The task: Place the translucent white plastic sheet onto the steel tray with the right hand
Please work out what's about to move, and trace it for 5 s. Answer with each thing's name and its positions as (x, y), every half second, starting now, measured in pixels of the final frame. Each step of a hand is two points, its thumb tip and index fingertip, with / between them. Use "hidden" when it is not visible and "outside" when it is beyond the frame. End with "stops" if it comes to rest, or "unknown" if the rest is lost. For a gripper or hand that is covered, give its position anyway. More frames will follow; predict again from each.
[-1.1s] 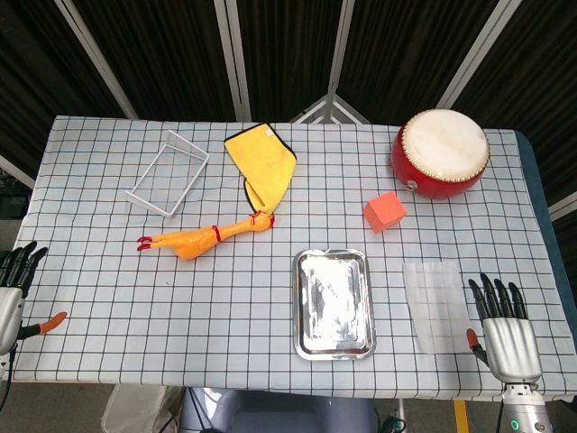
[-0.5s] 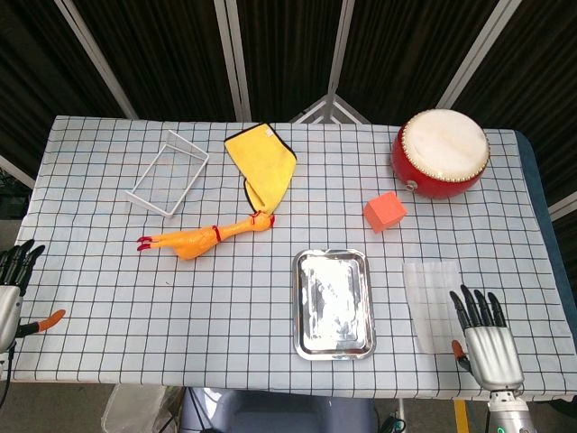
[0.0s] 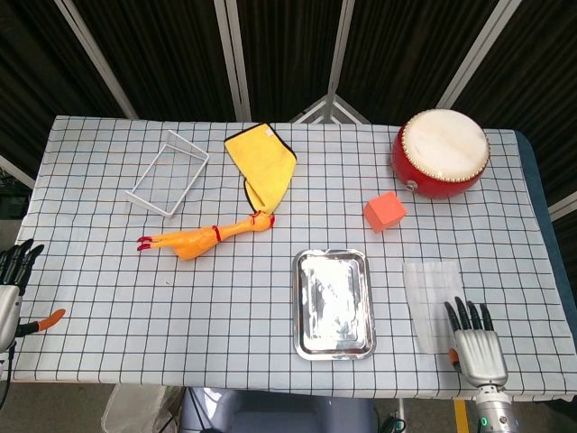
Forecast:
translucent white plastic sheet: (438, 308) (438, 308) (438, 307) (437, 307) (437, 306) (436, 304) (432, 297) (431, 290) (424, 288) (375, 310) (341, 337)
right robot hand: (452, 349)/(445, 302) (465, 349)/(459, 302) (472, 353)/(468, 305) (468, 351)/(463, 305) (466, 352)/(462, 305) (462, 349)/(457, 301) (454, 341)/(450, 293) (450, 329)/(446, 291) (429, 310)/(428, 305) (386, 327)/(384, 323) (357, 353)/(354, 349)

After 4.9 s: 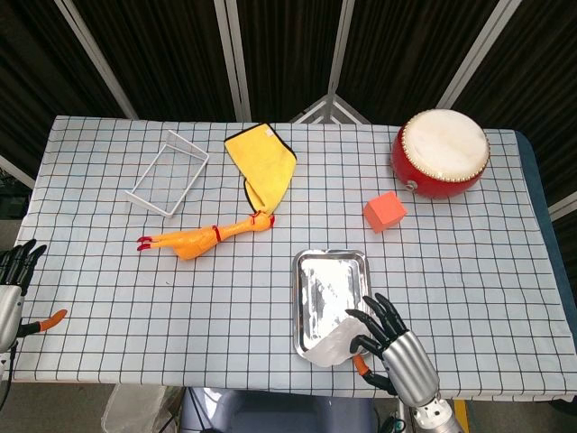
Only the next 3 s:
translucent white plastic sheet: (341, 342) (343, 316) (343, 305) (344, 307) (342, 306) (345, 304) (346, 303)
right robot hand: (355, 356)/(352, 351) (364, 342)/(362, 339) (363, 332)/(362, 329) (365, 336)/(362, 333) (363, 338)/(358, 328) (373, 343)/(361, 307) (384, 347)/(376, 295)

